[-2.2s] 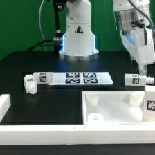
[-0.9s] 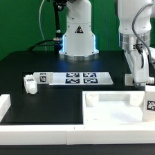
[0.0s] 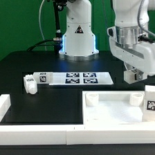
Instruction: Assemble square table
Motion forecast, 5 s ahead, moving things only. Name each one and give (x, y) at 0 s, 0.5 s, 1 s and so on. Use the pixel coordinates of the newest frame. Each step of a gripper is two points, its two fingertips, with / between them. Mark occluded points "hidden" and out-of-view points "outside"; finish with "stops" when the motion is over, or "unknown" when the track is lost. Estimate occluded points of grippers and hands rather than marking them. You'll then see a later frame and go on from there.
white table leg: (136, 76) (134, 75) (131, 76) (124, 79) (123, 82) (123, 83) (123, 83) (123, 83) (123, 83) (122, 83) (121, 76)
gripper: (133, 75)/(138, 78) (129, 76)/(137, 78) (126, 78)/(135, 78) (119, 84)/(127, 83) (118, 84)/(127, 83) (114, 78)/(135, 75) (111, 75)/(133, 73) (110, 78)/(133, 80) (114, 85)/(136, 83) (116, 85)/(130, 84) (114, 78)/(125, 78)

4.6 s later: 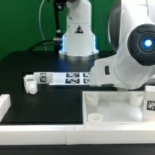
white table leg: (122, 83) (121, 74) (116, 67) (108, 67) (103, 74) (95, 79) (94, 84) (98, 90) (99, 96) (97, 100) (96, 101)
white square tabletop: (119, 108) (119, 108) (119, 108) (119, 108) (119, 108) (119, 108) (119, 108) (119, 108) (119, 108) (116, 108) (115, 108)
gripper: (117, 85)/(129, 84) (113, 73)/(123, 73) (115, 70)/(126, 70) (103, 62)/(115, 60) (97, 64)/(111, 62) (86, 60)/(100, 60) (89, 65)/(105, 65) (94, 70)/(110, 70) (92, 80)/(106, 80) (89, 86)/(104, 86) (86, 86)/(104, 87)

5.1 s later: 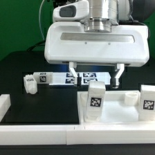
white table leg: (96, 101) (96, 101) (96, 101) (96, 101) (96, 101) (96, 101) (98, 101) (101, 101) (101, 101) (101, 101) (99, 101)
white square tabletop: (115, 108) (115, 108) (115, 108) (115, 108) (118, 108) (120, 108) stops
gripper: (83, 86)/(107, 87) (69, 85)/(104, 85) (83, 92)/(116, 89) (88, 94)/(112, 93) (89, 95)/(103, 96) (90, 96)/(97, 99) (100, 95)/(103, 99) (99, 91)/(107, 98) (92, 90)/(116, 97) (83, 96)/(116, 96) (92, 96)/(107, 97)

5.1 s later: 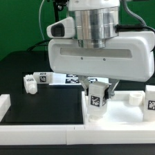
gripper: (92, 96)/(105, 98) (94, 96)/(99, 100) (95, 94)/(101, 101) (89, 93)/(114, 98) (81, 96)/(114, 95) (90, 96)/(106, 96) (92, 95)/(102, 98) (94, 95)/(98, 99) (87, 94)/(112, 99) (81, 97)/(114, 97) (87, 98)/(107, 98)

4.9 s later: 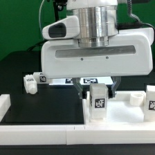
white table leg: (99, 102) (97, 103) (97, 103) (98, 103) (98, 103) (98, 103) (98, 103) (96, 103) (96, 103) (97, 104) (98, 104)
gripper: (83, 98)/(111, 97) (90, 97)/(103, 99) (92, 96)/(97, 100) (91, 94)/(101, 101) (85, 95)/(112, 100) (79, 97)/(112, 96) (88, 97)/(104, 97) (90, 96)/(100, 99) (91, 95)/(96, 99) (90, 93)/(99, 100) (85, 92)/(113, 98)

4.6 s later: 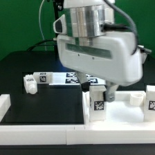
gripper: (88, 92)/(103, 99) (84, 93)/(113, 98) (81, 99)/(113, 98) (91, 98)/(105, 99) (93, 97)/(101, 101) (96, 96)/(98, 101) (102, 97)/(100, 102) (96, 96)/(112, 105) (86, 97)/(116, 101) (90, 99)/(106, 101) (92, 98)/(101, 102)

